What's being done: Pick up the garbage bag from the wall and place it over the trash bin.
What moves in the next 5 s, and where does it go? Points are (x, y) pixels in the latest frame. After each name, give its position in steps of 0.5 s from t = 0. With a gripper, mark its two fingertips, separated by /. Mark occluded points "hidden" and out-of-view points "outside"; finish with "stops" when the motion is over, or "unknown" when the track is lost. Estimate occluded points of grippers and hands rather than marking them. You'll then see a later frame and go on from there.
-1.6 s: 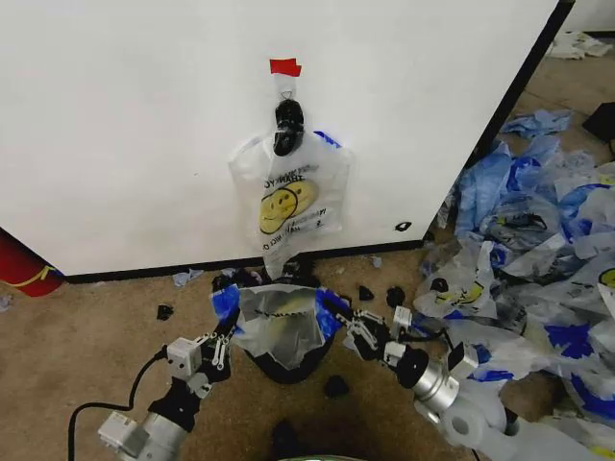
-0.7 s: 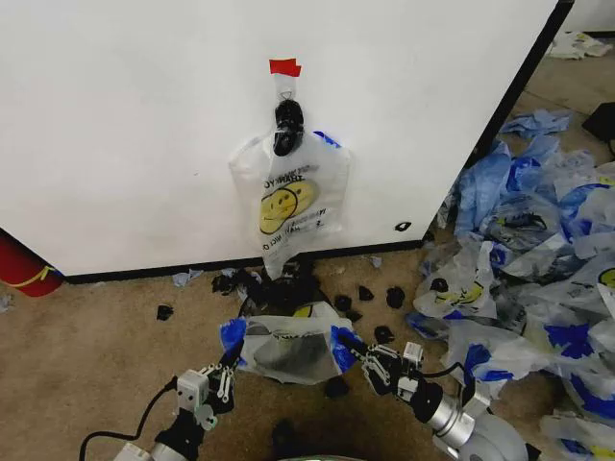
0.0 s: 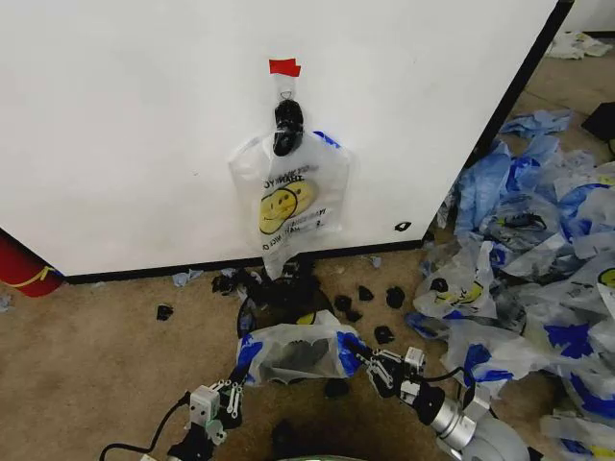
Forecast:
robot's left gripper: (250, 359)/(250, 359) (249, 364)/(249, 364) (252, 372)/(252, 372) (251, 370)/(251, 370) (249, 366)/(249, 366) (249, 359)/(249, 359) (248, 356)/(248, 356) (246, 357)/(252, 358) (233, 360)/(244, 362) (226, 363)/(243, 365) (220, 358)/(241, 360)

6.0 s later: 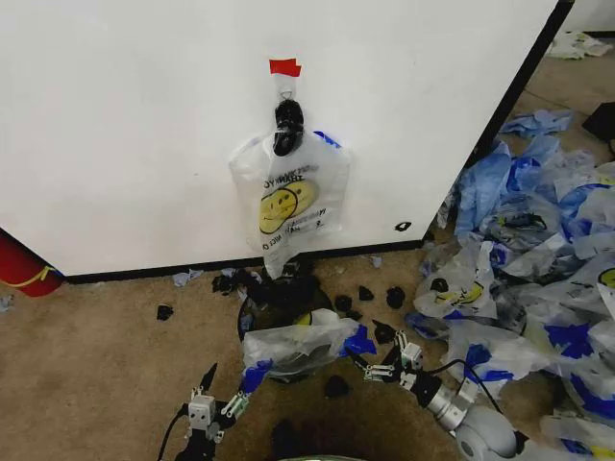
robot's left gripper: (214, 366)/(244, 368) (230, 374)/(261, 382) (215, 374)/(245, 381) (210, 383)/(242, 391) (207, 398)/(242, 408) (188, 354)/(223, 360) (207, 269)/(245, 285) (229, 277)/(262, 302) (235, 258)/(267, 282) (270, 258)/(297, 285) (276, 276)/(299, 303)
robot's right gripper: (371, 321)/(349, 347) (374, 320)/(353, 346) (383, 320)/(363, 349) (386, 320)/(366, 352) (388, 321)/(368, 353) (396, 297)/(373, 327) (434, 235)/(403, 258) (487, 260)/(449, 275) (510, 263)/(468, 277) (518, 268)/(475, 281) (522, 273)/(480, 286)

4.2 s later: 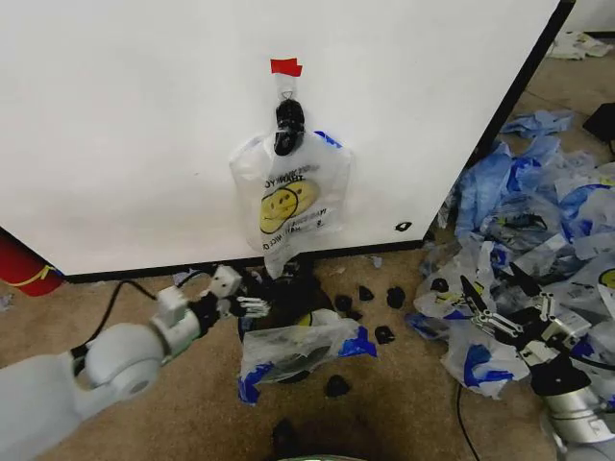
translucent smiley bag with blue handles: (302, 350) (302, 350) (302, 350) (302, 350) (307, 355) (316, 360) (319, 355) (307, 343) (295, 331) (283, 319) (286, 328)
black mesh trash bin: (285, 328) (285, 328) (285, 328) (285, 328) (290, 331) (298, 336) (299, 339) (284, 338) (269, 337) (255, 336) (259, 345)
robot's left gripper: (253, 262)/(283, 287) (273, 269)/(298, 297) (276, 273)/(297, 301) (270, 277)/(290, 302) (277, 287)/(288, 302) (275, 297)/(276, 297) (268, 304)/(268, 304) (256, 307)/(256, 307) (231, 319)/(231, 319) (215, 328)/(215, 328) (219, 338)/(219, 338)
robot's right gripper: (512, 264)/(471, 278) (521, 269)/(478, 282) (520, 277)/(478, 291) (509, 279)/(468, 292) (504, 283)/(464, 296) (495, 289)/(456, 302) (480, 289)/(443, 303) (475, 288)/(438, 303) (470, 287)/(434, 302) (461, 284)/(426, 300) (461, 286)/(427, 302)

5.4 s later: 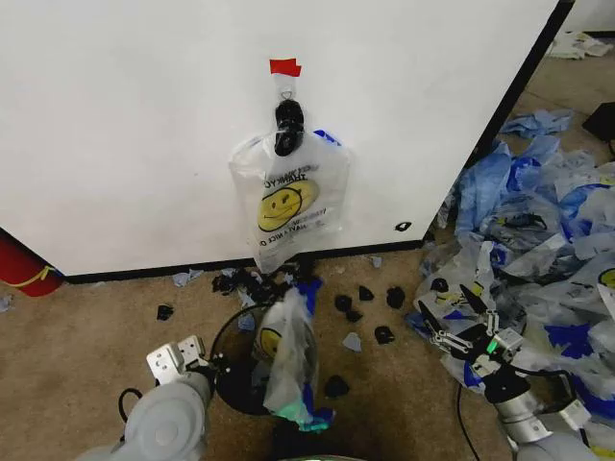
translucent smiley bag with blue handles: (289, 354) (291, 358) (291, 358) (291, 358) (291, 358) (291, 358) (291, 358) (291, 358) (299, 361) (312, 362) (329, 337)
black mesh trash bin: (263, 360) (265, 357) (265, 357) (265, 357) (265, 357) (265, 357) (265, 357) (265, 357) (271, 358) (281, 370) (302, 356)
robot's left gripper: (217, 356)/(222, 353) (194, 335)/(220, 320) (170, 268)/(208, 255) (187, 257)/(224, 256) (191, 267)/(227, 271) (188, 278)/(225, 281) (184, 283)/(222, 286) (182, 284)/(220, 287) (182, 287)/(220, 290) stops
robot's right gripper: (462, 286)/(427, 302) (451, 293)/(418, 309) (393, 315)/(368, 326) (372, 338)/(343, 348) (349, 339)/(318, 349) (344, 347)/(312, 357) (335, 342)/(302, 351) (333, 343)/(300, 352) (332, 341)/(307, 348) (328, 349)/(325, 350) (335, 338)/(335, 338)

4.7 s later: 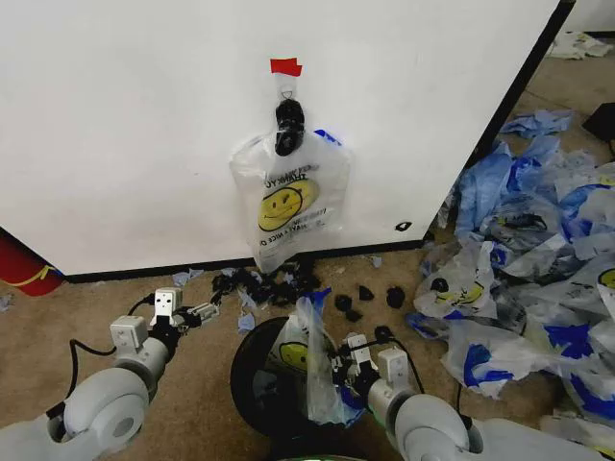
translucent smiley bag with blue handles: (316, 362) (337, 321) (356, 289) (363, 279) (365, 281) (366, 283) (366, 285) (366, 287) (365, 290) (358, 284) (351, 275)
black mesh trash bin: (285, 376) (314, 342) (336, 315) (344, 307) (348, 309) (349, 311) (350, 311) (350, 311) (349, 309) (348, 300) (347, 290)
robot's left gripper: (182, 289)/(220, 290) (186, 288)/(224, 287) (228, 267)/(261, 264) (290, 248)/(321, 248) (308, 253)/(340, 250) (311, 256)/(341, 254) (324, 252)/(337, 251) (329, 255)/(329, 255) (312, 258)/(312, 258) (292, 260)/(292, 260) (276, 260)/(277, 260)
robot's right gripper: (328, 349)/(328, 349) (345, 317)/(345, 317) (371, 275)/(371, 275) (373, 265)/(373, 265) (378, 270)/(378, 270) (380, 268)/(380, 268) (380, 270)/(380, 270) (380, 269)/(380, 269) (380, 270)/(380, 270) (383, 261)/(383, 261) (385, 256)/(385, 256)

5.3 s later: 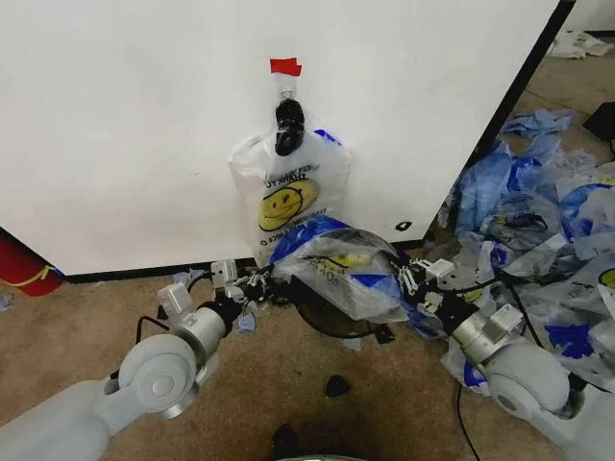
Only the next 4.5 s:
black mesh trash bin: (346, 283) (343, 276) (339, 273) (344, 272) (349, 271) (353, 270) (352, 272) stops
robot's left gripper: (273, 266)/(273, 266) (273, 269)/(273, 269) (272, 271)/(272, 271) (265, 268)/(273, 265) (245, 260)/(270, 250) (275, 278)/(307, 268) (296, 281)/(329, 271) (309, 281)/(343, 271) (314, 278)/(348, 266) (320, 283)/(354, 272)

